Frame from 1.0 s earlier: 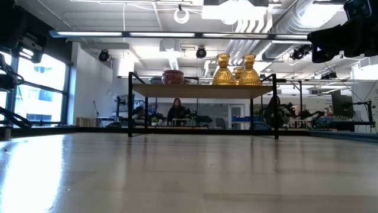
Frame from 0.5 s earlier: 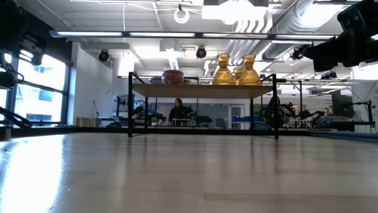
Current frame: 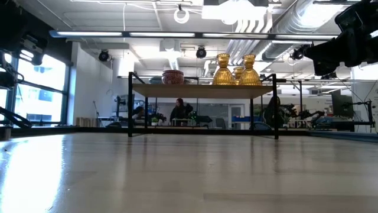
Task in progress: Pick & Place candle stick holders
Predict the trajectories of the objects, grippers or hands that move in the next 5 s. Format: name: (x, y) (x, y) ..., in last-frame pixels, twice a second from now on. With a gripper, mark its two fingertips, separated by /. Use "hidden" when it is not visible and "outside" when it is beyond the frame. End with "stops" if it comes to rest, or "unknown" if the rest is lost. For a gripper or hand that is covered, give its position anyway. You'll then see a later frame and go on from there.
robot's left gripper: (21, 25)/(11, 20) (20, 25)/(10, 20) (19, 25)/(9, 19) (26, 27)/(17, 22) (51, 37)/(44, 33) (75, 51)/(70, 48) (78, 52)/(74, 50) (86, 55)/(83, 53) stops
robot's right gripper: (305, 52)/(305, 53) (313, 26)/(312, 27) (313, 42)/(312, 42) stops

